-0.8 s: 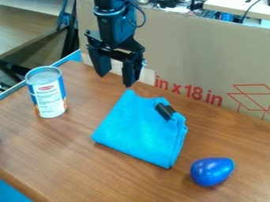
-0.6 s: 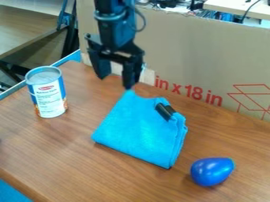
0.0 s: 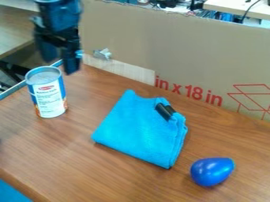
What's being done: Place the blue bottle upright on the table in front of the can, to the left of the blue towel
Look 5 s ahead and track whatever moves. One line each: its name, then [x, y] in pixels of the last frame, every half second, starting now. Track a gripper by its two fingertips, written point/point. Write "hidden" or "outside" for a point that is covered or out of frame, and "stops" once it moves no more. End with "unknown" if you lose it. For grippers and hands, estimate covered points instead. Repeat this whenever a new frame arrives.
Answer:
black robot gripper: [50, 62]/[70, 73] [14, 61]/[31, 74] [8, 67]/[17, 81] [1, 74]/[3, 88] outside outside outside outside outside outside [83, 148]/[93, 160]

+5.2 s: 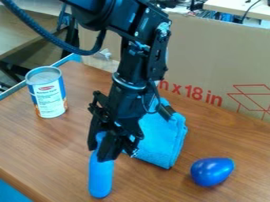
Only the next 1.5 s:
blue bottle: [101, 168] [95, 169] [95, 167] [95, 166]
black robot gripper: [93, 149]/[103, 161] [85, 137]/[104, 155] [84, 107]/[108, 125] [79, 80]/[105, 88]

